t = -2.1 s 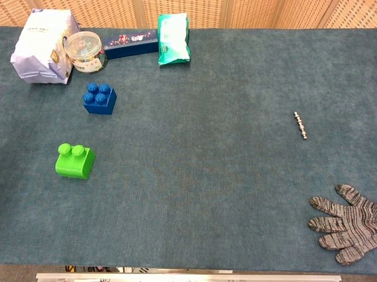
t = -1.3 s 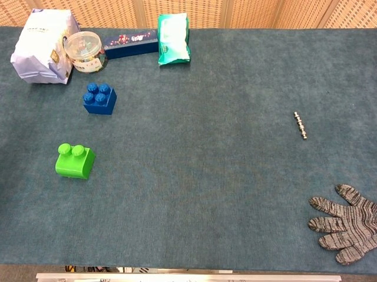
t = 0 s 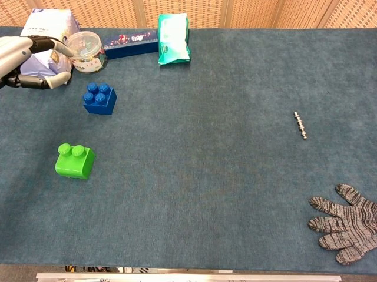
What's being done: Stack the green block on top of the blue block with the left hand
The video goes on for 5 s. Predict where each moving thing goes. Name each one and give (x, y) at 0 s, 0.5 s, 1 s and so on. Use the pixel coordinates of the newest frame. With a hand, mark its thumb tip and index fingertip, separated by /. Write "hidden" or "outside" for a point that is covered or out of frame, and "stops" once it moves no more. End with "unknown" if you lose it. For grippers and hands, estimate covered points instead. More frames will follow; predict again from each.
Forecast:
blue block: (100, 99) (100, 99) (100, 99) (100, 101) (99, 108) stops
green block: (75, 161) (75, 161) (75, 161) (75, 161) (75, 161) (75, 161) (75, 161) (75, 161) (75, 161) (72, 161) (63, 160)
left robot hand: (70, 75)/(75, 55) (95, 72)/(93, 63) (110, 78)/(103, 75) (118, 88)/(107, 86) (121, 99)/(111, 95) (113, 110)/(112, 90) (104, 145)/(110, 108) (94, 166)/(111, 127) (81, 184)/(107, 149) (71, 189)/(90, 168) (56, 185)/(69, 166)

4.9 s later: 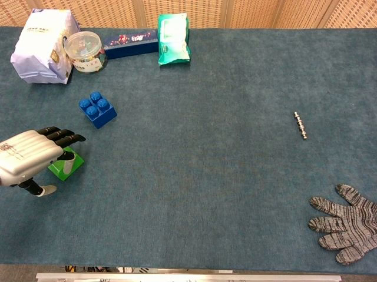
green block: (64, 160) (60, 158) (59, 157) (57, 156) (48, 143) (44, 137) (44, 131) (46, 118) (52, 104) (67, 99) (80, 95)
left robot hand: (55, 188)/(67, 173) (57, 171)/(80, 137) (69, 165)/(89, 117) (65, 163)/(81, 114) (50, 153)/(61, 118) (46, 148)/(49, 119) (45, 143)/(42, 114) (47, 129)/(42, 99) (55, 115)/(48, 84) (67, 110)/(66, 80) (73, 108)/(85, 80)

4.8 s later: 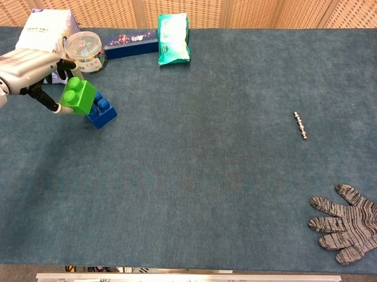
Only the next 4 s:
green block: (78, 96) (82, 94) (88, 97) (91, 98) (92, 100) stops
left robot hand: (72, 110)/(81, 80) (74, 106)/(90, 79) (78, 108)/(99, 85) (80, 108)/(102, 86) (80, 109)/(103, 88) (81, 110)/(102, 90) (81, 111)/(102, 91) (81, 112)/(102, 91) (76, 102)/(101, 70)

